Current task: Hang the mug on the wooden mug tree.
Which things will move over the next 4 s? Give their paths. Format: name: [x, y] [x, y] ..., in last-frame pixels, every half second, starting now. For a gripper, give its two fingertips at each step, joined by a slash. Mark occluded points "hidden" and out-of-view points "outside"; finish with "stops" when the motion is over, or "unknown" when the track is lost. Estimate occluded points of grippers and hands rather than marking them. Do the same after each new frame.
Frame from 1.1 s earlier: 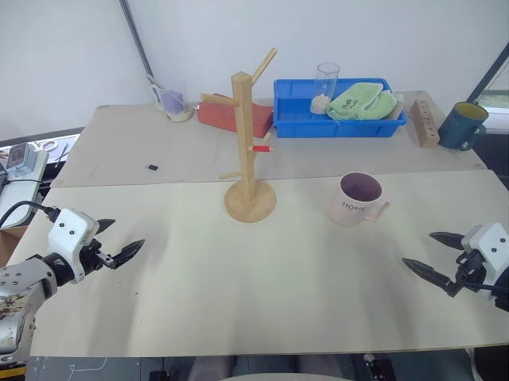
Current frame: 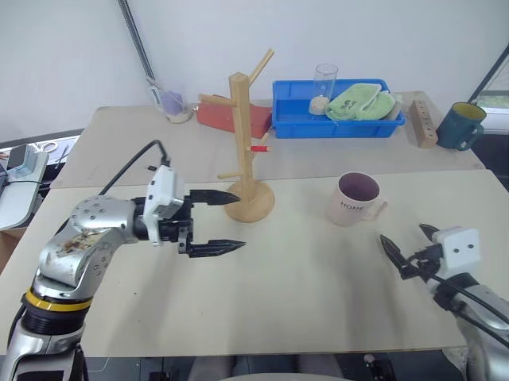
pink HOME mug: [357, 199] [357, 199] [357, 199] [331, 191] [302, 183] [275, 179] [260, 179] [245, 179] [246, 179]
left gripper: [241, 199]/[246, 243] [261, 211]/[261, 258] [264, 210]/[265, 256] [241, 203]/[247, 245] [213, 195]/[225, 232] [192, 190]/[209, 223] [194, 181]/[213, 217] [196, 173]/[216, 210] [180, 169]/[204, 200]
right gripper: [380, 235]/[419, 225] [370, 223]/[408, 219] [371, 206]/[410, 206] [347, 195]/[369, 184] [318, 182]/[321, 160] [289, 171]/[284, 146] [272, 164]/[269, 141] [255, 156]/[254, 137] [292, 151]/[297, 117]

